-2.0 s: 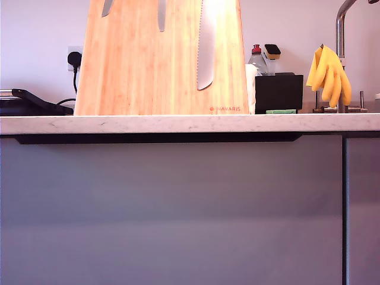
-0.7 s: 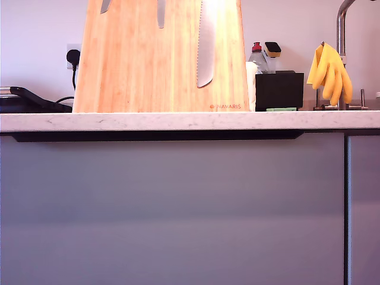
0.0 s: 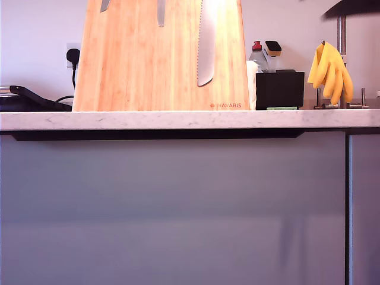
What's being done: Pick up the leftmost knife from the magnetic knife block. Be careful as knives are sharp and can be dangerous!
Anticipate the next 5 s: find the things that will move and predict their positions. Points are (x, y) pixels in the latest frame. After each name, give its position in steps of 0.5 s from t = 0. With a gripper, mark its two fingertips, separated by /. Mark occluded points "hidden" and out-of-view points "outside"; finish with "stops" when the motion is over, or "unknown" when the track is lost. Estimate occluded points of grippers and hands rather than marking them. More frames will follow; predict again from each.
right gripper: (300, 0)/(321, 18) (255, 5)/(264, 30) (240, 24)/(249, 46) (226, 40)/(236, 58) (221, 43)/(232, 59) stops

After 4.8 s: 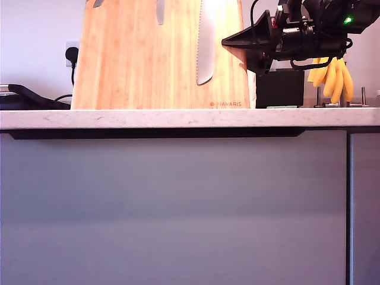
small steel knife: (99, 2) (99, 2) (99, 2) (102, 3) (114, 3) hidden hidden hidden hidden (48, 9) (39, 25)

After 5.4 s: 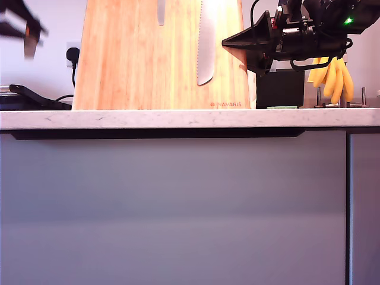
small steel knife: (32, 37) (23, 62) (20, 89) (8, 100) hidden hidden hidden hidden hidden hidden hidden
left gripper: (47, 33)/(42, 43) (39, 61)/(33, 69) (34, 88)/(28, 96) (19, 99)/(14, 106) (18, 103)/(12, 108) (16, 107)/(9, 111) (16, 111)/(6, 112) (17, 107)/(0, 108) (11, 92)/(0, 95) (17, 42)/(0, 45) (17, 7)/(0, 9)

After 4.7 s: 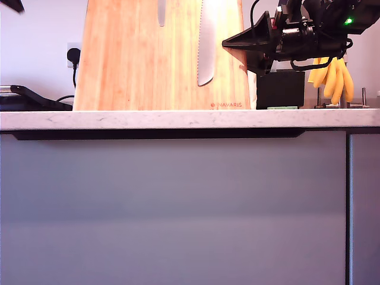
left gripper: (23, 12)/(0, 15) (12, 3)/(0, 6) (14, 60)/(0, 64) outside outside outside outside outside outside outside outside
right gripper: (222, 43)/(232, 58) (223, 45)/(233, 59) (223, 44)/(232, 58) (222, 44)/(232, 58) (221, 45)/(230, 59) (220, 45)/(229, 59) (217, 45)/(227, 59) (217, 44)/(229, 65) (231, 42)/(238, 67) (258, 16)/(259, 34) (280, 2)/(280, 32)

